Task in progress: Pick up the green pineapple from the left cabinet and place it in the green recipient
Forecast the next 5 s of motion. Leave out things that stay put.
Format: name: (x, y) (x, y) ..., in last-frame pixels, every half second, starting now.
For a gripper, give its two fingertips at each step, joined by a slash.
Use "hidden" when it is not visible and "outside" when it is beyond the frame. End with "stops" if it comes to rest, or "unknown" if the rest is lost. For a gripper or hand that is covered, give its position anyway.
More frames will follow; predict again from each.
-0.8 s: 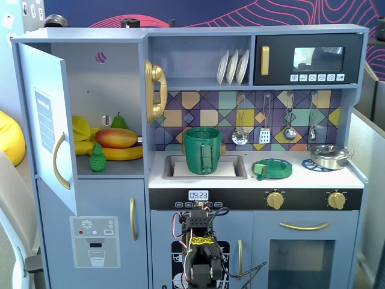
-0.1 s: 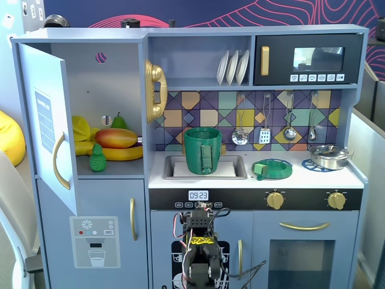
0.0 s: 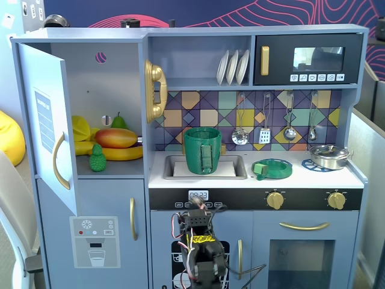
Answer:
green pineapple: (97, 158) (97, 158) (97, 158) (97, 158) (108, 155) (122, 151) (136, 147) (174, 140) hidden hidden hidden
gripper: (198, 250)/(198, 250) (139, 180)/(124, 184) (123, 154)/(99, 160) (113, 153)/(89, 162) (105, 149)/(83, 157) (101, 147)/(96, 150) (129, 144)/(124, 148) (181, 134)/(175, 135) (199, 113)/(193, 113) (209, 109)/(196, 109) (209, 118)/(187, 117)

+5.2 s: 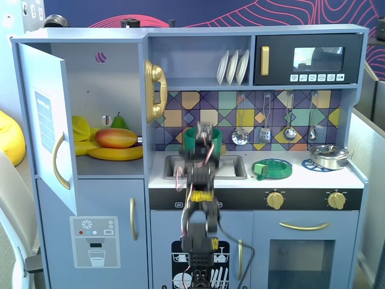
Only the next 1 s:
gripper: (208, 143)/(187, 142) (208, 211)/(194, 210) (204, 262)/(200, 262)

